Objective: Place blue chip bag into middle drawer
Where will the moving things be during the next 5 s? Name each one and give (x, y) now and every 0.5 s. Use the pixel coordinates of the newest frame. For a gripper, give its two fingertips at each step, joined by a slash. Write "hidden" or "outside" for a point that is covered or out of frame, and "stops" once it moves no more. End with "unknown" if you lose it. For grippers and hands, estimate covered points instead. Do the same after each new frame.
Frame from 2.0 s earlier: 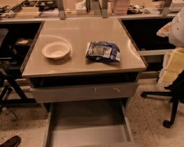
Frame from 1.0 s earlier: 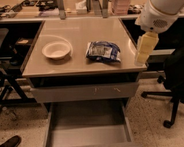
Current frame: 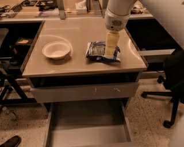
blue chip bag: (103, 52) (103, 52) (103, 52) (103, 52) (103, 52) (102, 51) (101, 51) (103, 52) (109, 57) (114, 63) (117, 70)
robot gripper with yellow fingers: (109, 57)/(109, 48) (107, 57)/(107, 47) (107, 58)/(107, 48) (108, 60)/(108, 50) (109, 63)/(109, 51) (109, 60)/(109, 54) (109, 59)/(109, 55) (111, 60)/(110, 56) (117, 66)/(116, 62) (122, 73)/(122, 69) (126, 80)/(126, 76)

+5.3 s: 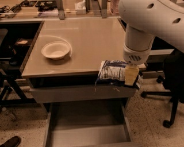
blue chip bag: (119, 74) (120, 86) (118, 103) (116, 109) (111, 115) (106, 119) (99, 118) (95, 117) (89, 118) (87, 121) (85, 121)
robot gripper with yellow fingers: (129, 85)/(128, 80) (129, 98)/(128, 93) (129, 115)/(128, 110) (125, 121)/(125, 116) (119, 127)/(119, 122) (114, 131)/(114, 126) (106, 130)/(106, 125) (100, 128)/(101, 124) (95, 129)/(95, 125) (91, 132)/(92, 128) (89, 132)/(90, 128)

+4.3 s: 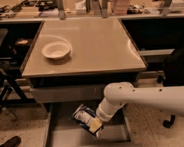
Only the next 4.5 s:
blue chip bag: (87, 120) (86, 121) (87, 124) (88, 126) (89, 126) (88, 126) (87, 126) (86, 127) stops
robot gripper with yellow fingers: (92, 132)/(93, 127) (90, 132)/(91, 128) (90, 134)/(91, 130) (91, 136)/(92, 132) (92, 136)/(93, 132) (90, 135)/(91, 131) (89, 135)/(90, 131) (89, 136)/(89, 132) (88, 137)/(89, 131) (86, 138)/(88, 129)

